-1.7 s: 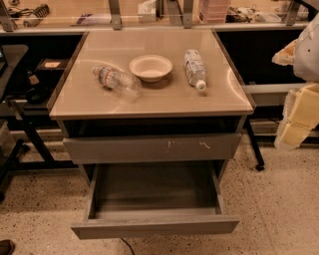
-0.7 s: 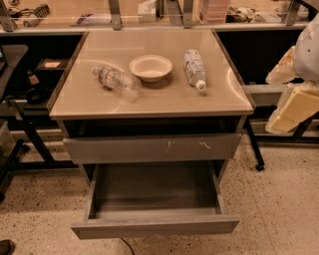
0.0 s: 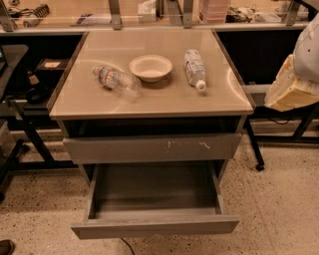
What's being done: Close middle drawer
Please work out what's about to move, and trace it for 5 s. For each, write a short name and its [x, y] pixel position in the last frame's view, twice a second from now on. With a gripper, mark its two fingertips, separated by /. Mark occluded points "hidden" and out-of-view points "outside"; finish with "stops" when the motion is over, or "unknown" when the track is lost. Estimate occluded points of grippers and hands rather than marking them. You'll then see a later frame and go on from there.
robot gripper: [267, 105]/[266, 100] [273, 120]/[273, 115] [278, 160]/[277, 154] [278, 202]/[278, 195] [274, 221]/[274, 213] [264, 235]/[265, 226] [247, 250]/[249, 245] [235, 253]/[237, 253] [233, 253]/[235, 253] [212, 253]/[215, 250] [205, 251]/[208, 245]

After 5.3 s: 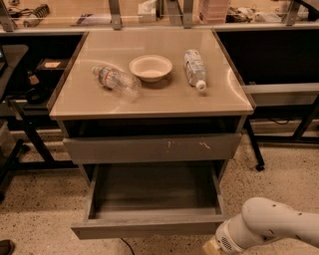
gray wooden drawer: [155, 196] [155, 195] [155, 193] [155, 190] [154, 185] [154, 179] [154, 174] [154, 174] [154, 172] stops
robot gripper: [203, 248]/[206, 243] [199, 242]/[202, 237] [194, 234]/[197, 229] [190, 225]/[192, 221] [186, 216]/[187, 212] [182, 209]/[184, 205] [180, 204]/[182, 200] [180, 204]/[182, 200] [173, 208]/[188, 197] [166, 211]/[194, 194] [168, 211]/[193, 195]

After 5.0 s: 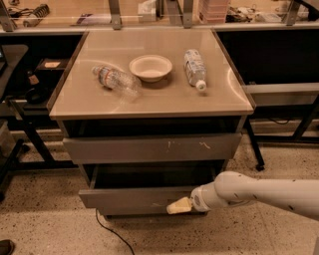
gray wooden drawer: [154, 169] [154, 169] [154, 169] [154, 168] [154, 168] [154, 166] [154, 164] [154, 162] [154, 159] stops
robot gripper: [168, 211]/[193, 195] [176, 206]/[185, 199] [177, 202]/[180, 198] [175, 198]/[177, 194] [172, 194]/[174, 190] [171, 192]/[173, 189] [170, 191]/[172, 188] [168, 188]/[170, 185] [167, 185]/[169, 182] [175, 185]/[177, 182] [202, 191]/[204, 187]

